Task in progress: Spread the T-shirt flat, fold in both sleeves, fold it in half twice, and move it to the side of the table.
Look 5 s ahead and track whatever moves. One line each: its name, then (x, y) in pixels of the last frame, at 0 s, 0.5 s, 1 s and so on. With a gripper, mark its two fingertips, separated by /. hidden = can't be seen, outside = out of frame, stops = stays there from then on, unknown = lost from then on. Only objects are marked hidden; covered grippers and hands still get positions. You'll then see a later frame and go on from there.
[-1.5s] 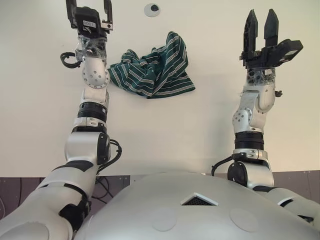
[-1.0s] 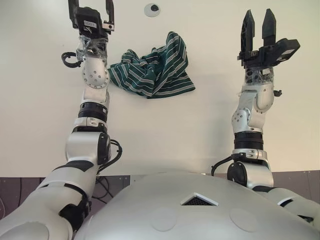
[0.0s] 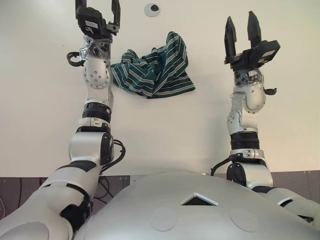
green striped T-shirt: (154, 70) (155, 67) (156, 64) (159, 66) (170, 88) (176, 101) (176, 101) (176, 101) (176, 101) (177, 102) (173, 104)
left gripper: (81, 0)/(115, 0) (92, 20)/(116, 21) (104, 39)/(116, 42) (112, 58)/(117, 64) (110, 73)/(116, 89) (117, 73)/(123, 98) (141, 76)/(144, 96) (145, 82)/(145, 93) (143, 87)/(143, 91) (133, 89)/(133, 93) (134, 110)/(134, 114)
right gripper: (251, 10)/(230, 16) (229, 27)/(214, 32) (206, 44)/(198, 48) (190, 63)/(187, 68) (202, 92)/(199, 106) (210, 102)/(207, 123) (213, 99)/(210, 119) (214, 98)/(211, 119) (215, 96)/(212, 117) (221, 71)/(213, 92) (213, 80)/(206, 95)

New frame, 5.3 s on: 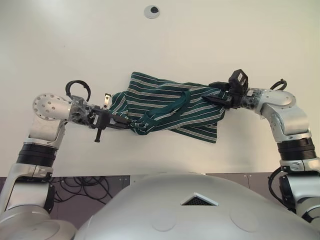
green striped T-shirt: (171, 105) (171, 97) (171, 88) (173, 64) (175, 29) (180, 7) (180, 15) (179, 56) (172, 81) (165, 105) (160, 116)
left gripper: (135, 122)/(134, 127) (133, 89)/(133, 93) (132, 55)/(132, 60) outside outside outside (118, 0)/(118, 3) (128, 69)/(127, 75) (122, 106)/(119, 113) (115, 142)/(112, 152) (117, 152)/(114, 163)
right gripper: (208, 85)/(202, 97) (215, 73)/(210, 82) (222, 61)/(219, 67) outside outside outside outside (245, 26)/(243, 34) (237, 78)/(237, 87) (230, 129)/(232, 141) (230, 122)/(230, 137)

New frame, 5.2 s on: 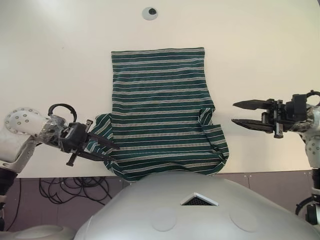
green striped T-shirt: (159, 116) (159, 113) (157, 86) stops
left gripper: (120, 148)/(117, 160) (128, 76)/(131, 91) (134, 37)/(140, 55) (137, 60)/(140, 74) (139, 73)/(141, 85) (140, 72)/(142, 84) (140, 71)/(143, 83) (141, 71)/(143, 83) (130, 69)/(135, 81) (104, 64)/(113, 76) (88, 98)/(94, 102)
right gripper: (233, 104)/(231, 120) (199, 72)/(194, 84) (202, 26)/(195, 44) (210, 66)/(204, 80) (218, 96)/(214, 108) (219, 95)/(215, 108) (211, 82)/(206, 95) (214, 93)/(211, 105) (225, 94)/(222, 107) (233, 81)/(228, 94) (232, 84)/(227, 96)

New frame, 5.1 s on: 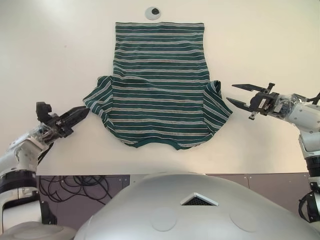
left gripper: (86, 106)/(90, 109) (91, 101)/(94, 103) (91, 91)/(94, 93) (111, 91)/(114, 93) (137, 93)/(139, 97) (140, 84)/(146, 95) (144, 76)/(154, 93) (135, 63)/(148, 82) (125, 52)/(139, 71) (121, 57)/(136, 77) (113, 77)/(127, 99)
right gripper: (231, 85)/(226, 97) (231, 86)/(226, 98) (228, 87)/(222, 99) (231, 85)/(224, 96) (235, 82)/(228, 92) (231, 96)/(227, 104) (227, 111)/(226, 115) (227, 109)/(227, 112) (221, 103)/(220, 106) (189, 101)/(188, 104) (193, 97)/(191, 104)

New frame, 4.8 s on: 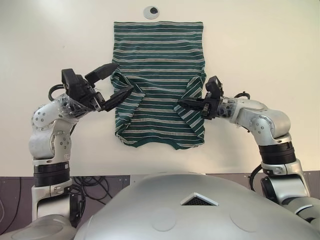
green striped T-shirt: (159, 85) (159, 85) (159, 85) (159, 85) (162, 98) (161, 101) (158, 97) (155, 92) (155, 92) (157, 95) (162, 97)
left gripper: (118, 64)/(134, 86) (105, 96)/(115, 119) (116, 110)/(118, 129) (128, 123)/(125, 133) (131, 141)/(129, 148) (127, 126)/(127, 131) (119, 89)/(122, 93) (111, 52)/(117, 55) (130, 94)/(131, 103) (139, 107)/(138, 121) (136, 64)/(134, 73)
right gripper: (178, 101)/(177, 104) (217, 90)/(211, 104) (210, 103)/(206, 122) (201, 124)/(200, 135) (205, 142)/(206, 148) (205, 127)/(205, 132) (201, 91)/(198, 97) (198, 56)/(192, 61) (195, 61)/(191, 69) (192, 73)/(190, 82) (182, 120)/(181, 131)

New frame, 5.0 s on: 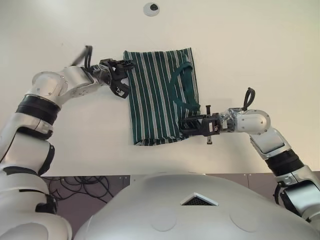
green striped T-shirt: (162, 97) (162, 97) (162, 97) (162, 97) (161, 101) (160, 115) (158, 119) (152, 111) (149, 106) (155, 96) (213, 77)
left gripper: (136, 64)/(134, 73) (120, 47)/(128, 63) (126, 104)/(128, 125) (139, 119)/(136, 133) (139, 132)/(137, 136) (134, 137)/(133, 142) (127, 125)/(127, 130) (120, 102)/(121, 108) (107, 82)/(111, 86) (92, 62)/(98, 62) (107, 46)/(116, 47)
right gripper: (182, 120)/(181, 131) (206, 98)/(204, 110) (211, 112)/(209, 130) (193, 119)/(195, 133) (190, 131)/(192, 135) (195, 128)/(196, 133) (193, 109)/(193, 115) (193, 80)/(189, 86) (176, 73)/(169, 84) (153, 77)/(147, 91) (220, 61)/(211, 71)

